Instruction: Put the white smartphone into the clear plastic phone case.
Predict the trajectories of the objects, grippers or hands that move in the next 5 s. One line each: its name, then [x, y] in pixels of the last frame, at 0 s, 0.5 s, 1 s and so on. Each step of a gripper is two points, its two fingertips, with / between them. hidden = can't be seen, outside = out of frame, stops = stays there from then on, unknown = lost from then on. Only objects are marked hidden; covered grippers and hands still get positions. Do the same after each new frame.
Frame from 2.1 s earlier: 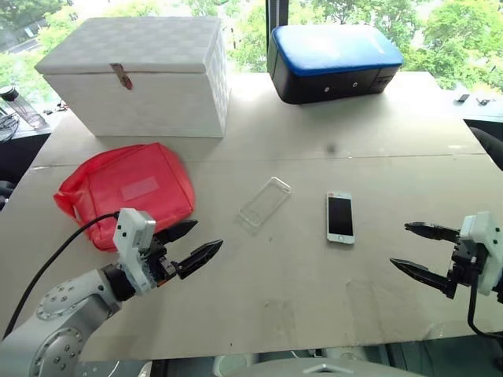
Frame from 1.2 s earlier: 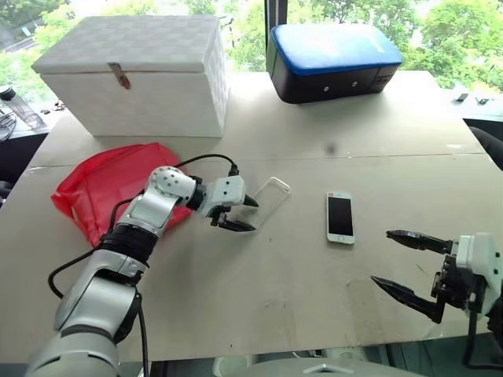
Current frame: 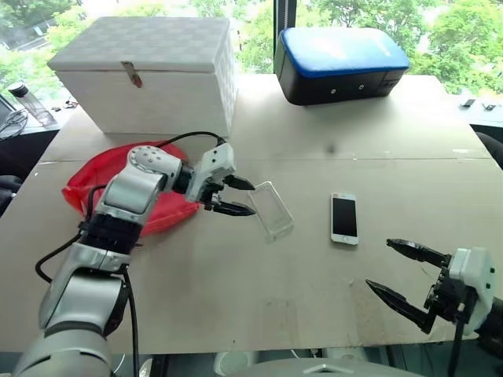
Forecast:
clear plastic phone case: [271, 209] [266, 209] [267, 211] [273, 218] [277, 222] stops
white smartphone: [344, 218] [336, 216] [336, 216] [336, 216] [336, 216] [337, 215] [331, 217] [307, 219] [290, 221] [286, 221] [286, 221]
left gripper: [255, 188]/[256, 213] [259, 206]/[254, 218] [265, 213]/[264, 223] [275, 216]/[276, 233] [274, 214]/[276, 234] [258, 208]/[264, 230] [243, 216]/[252, 238] [222, 242]/[234, 262] [210, 258]/[224, 277] stops
right gripper: [386, 241]/[365, 280] [387, 245]/[362, 284] [379, 233]/[351, 263] [366, 218]/[337, 240] [351, 209]/[325, 226] [347, 207]/[324, 222] [337, 206]/[322, 226] [310, 205]/[308, 231] [290, 206]/[297, 233] [284, 205]/[296, 232] [283, 205]/[296, 231]

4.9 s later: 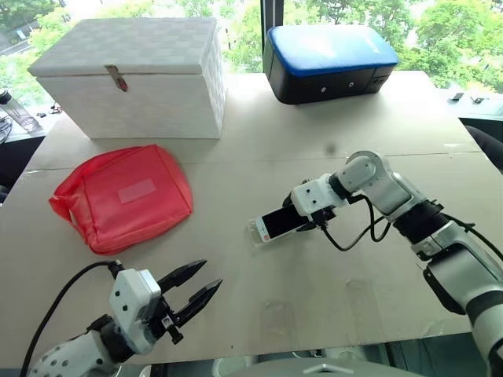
left gripper: [207, 260]/[222, 279] [209, 255]/[224, 274] [210, 251]/[224, 271] [209, 254]/[224, 273] [209, 254]/[223, 270] [206, 257]/[212, 264] [210, 250]/[212, 252] [239, 235]/[241, 238] [249, 227]/[251, 230] [236, 226]/[237, 229] [272, 229]/[273, 232]
right gripper: [283, 205]/[296, 231] [285, 206]/[298, 232] [283, 206]/[297, 231] [286, 203]/[300, 230] [288, 201]/[301, 229] [269, 213]/[274, 224] [275, 211]/[276, 215] [319, 195]/[320, 198] [308, 218]/[309, 221] [310, 214]/[311, 217] [307, 207]/[307, 210]

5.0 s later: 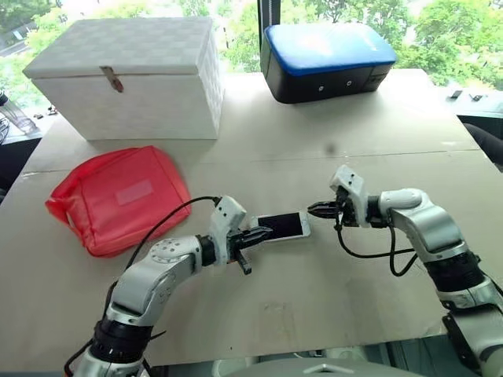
clear plastic phone case: [280, 228] [279, 227] [280, 228] [282, 229] [281, 231] [283, 233] [283, 236] [284, 238] [283, 242] stops
white smartphone: [281, 226] [279, 225] [280, 226] [283, 228] [282, 230] [283, 232] [283, 234] [284, 237] [283, 241] stops
right gripper: [307, 207]/[307, 210] [306, 212]/[306, 215] [299, 213]/[299, 216] [300, 215]/[300, 218] [299, 221]/[300, 224] [306, 225]/[307, 228] [306, 229]/[307, 232] [306, 231]/[307, 234] [304, 237]/[305, 240] stops

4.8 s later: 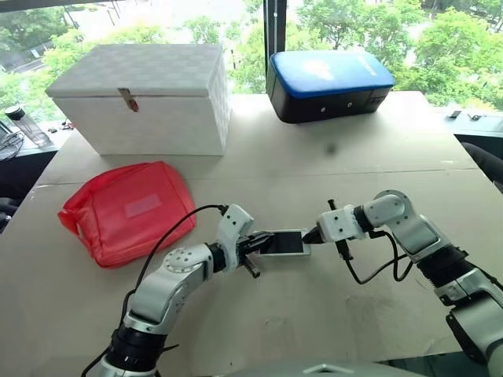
left gripper: [273, 232]/[274, 236] [273, 232]/[273, 236] [275, 226]/[277, 229] [275, 226]/[277, 229] [275, 229]/[276, 232] [274, 236]/[275, 239] [271, 246]/[272, 249] [268, 252]/[269, 255] [271, 240]/[272, 243] [265, 221]/[267, 224] [247, 241]/[248, 244]
right gripper: [302, 238]/[303, 241] [299, 237]/[299, 240] [296, 247]/[297, 250] [296, 250]/[297, 253] [295, 255]/[297, 258] [292, 256]/[293, 259] [289, 255]/[290, 258] [288, 252]/[290, 255] [288, 237]/[289, 240] [297, 223]/[297, 226] [306, 236]/[307, 239]

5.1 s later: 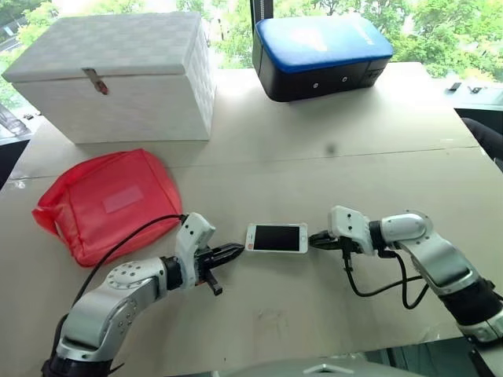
clear plastic phone case: [277, 239] [285, 230] [285, 229] [284, 229] stops
white smartphone: [277, 238] [284, 230] [284, 229] [284, 229] [284, 229] [284, 228] stops
left gripper: [244, 245]/[244, 248] [248, 245]/[249, 248] [249, 243]/[251, 246] [250, 240]/[251, 243] stops
right gripper: [308, 239]/[309, 242] [334, 216]/[334, 219] [325, 226]/[326, 229] [318, 229]/[318, 232] [315, 226]/[316, 229] [314, 224]/[315, 227] [313, 224]/[314, 227] [313, 224]/[314, 227] [307, 220]/[307, 224] stops

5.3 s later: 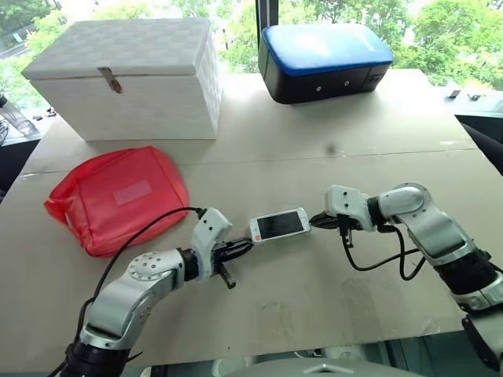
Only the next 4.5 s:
clear plastic phone case: [281, 226] [281, 226] [283, 226] [284, 225] [277, 228] [259, 233] [259, 234] [261, 235] [260, 239] [257, 241]
white smartphone: [280, 225] [281, 225] [283, 225] [284, 225] [277, 227] [259, 233] [259, 234] [261, 235] [260, 239] [257, 240]
left gripper: [252, 240]/[253, 243] [254, 240]/[254, 244] [256, 240]/[257, 243] [256, 240]/[257, 243] [248, 239]/[249, 242] [227, 238]/[228, 241] [232, 232]/[233, 235] [251, 231]/[252, 234] [255, 239]/[256, 242] [250, 229]/[252, 232]
right gripper: [309, 221]/[310, 224] [307, 222]/[307, 225] [303, 224]/[304, 227] [309, 221]/[310, 225] [317, 217]/[318, 220] [322, 211]/[323, 214] [305, 223]/[306, 226] [286, 235]/[287, 238] [281, 242]/[283, 245] [278, 237]/[279, 240]

